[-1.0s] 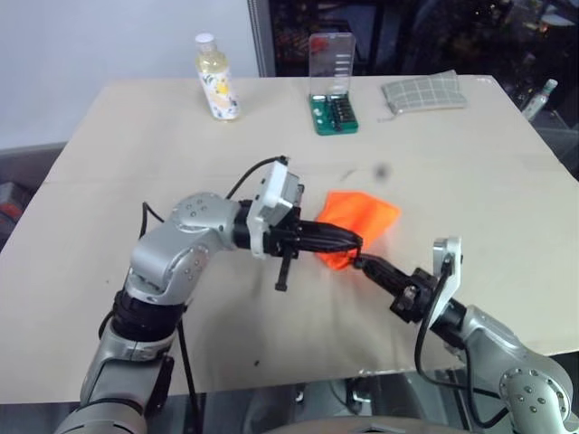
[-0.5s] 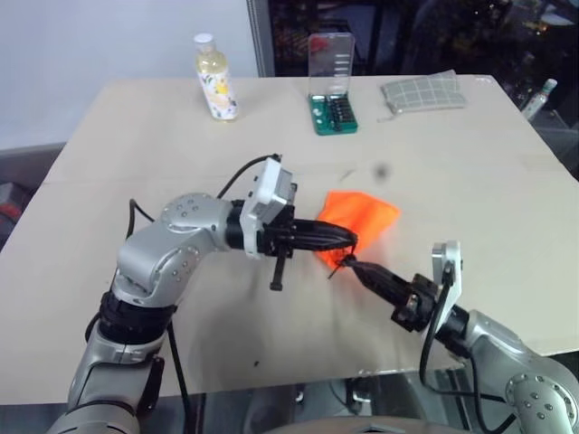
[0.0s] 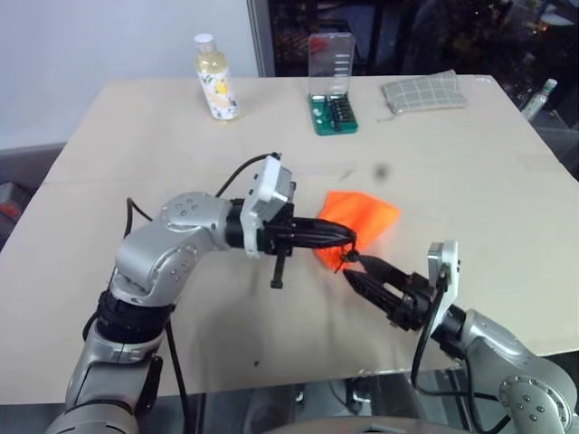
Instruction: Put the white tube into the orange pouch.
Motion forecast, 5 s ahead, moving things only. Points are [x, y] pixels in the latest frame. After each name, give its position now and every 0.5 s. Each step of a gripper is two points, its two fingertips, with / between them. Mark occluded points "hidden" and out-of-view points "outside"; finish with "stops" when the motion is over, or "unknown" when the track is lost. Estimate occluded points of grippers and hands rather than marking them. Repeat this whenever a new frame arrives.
left gripper: [356, 234]/[356, 239] [372, 225]/[371, 230] [368, 229]/[367, 233] [367, 230]/[366, 234] [371, 226]/[371, 230] [387, 212]/[386, 216] [384, 210]/[383, 213] [384, 214]/[383, 217] [388, 212]/[387, 214] [407, 178]/[413, 198] [422, 180]/[424, 195]
right gripper: [343, 270]/[356, 256] [337, 262]/[352, 247] [342, 256]/[349, 248] [344, 257]/[349, 251] [352, 251]/[356, 246] [382, 242]/[392, 237] [392, 237]/[415, 233] [391, 226]/[397, 222] [406, 224]/[410, 222] [430, 178]/[433, 175] [422, 177]/[426, 174]

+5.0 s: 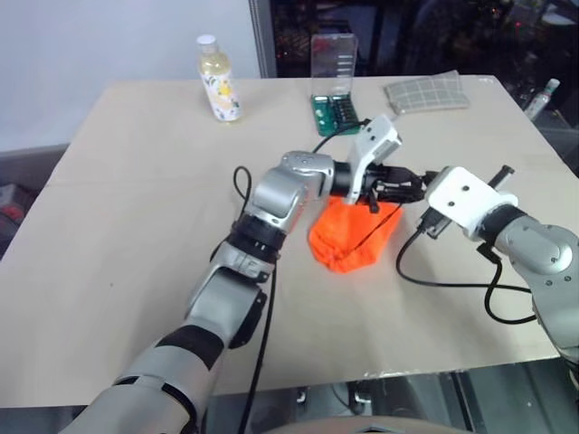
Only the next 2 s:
left gripper: [422, 180]/[424, 195] [423, 184]/[423, 190] [387, 222]/[389, 227] [361, 237]/[364, 243] [312, 201]/[326, 224]
right gripper: [422, 177]/[426, 174] [421, 179]/[424, 175] [457, 166]/[460, 163] [480, 219]/[484, 216] [440, 274]/[478, 252]

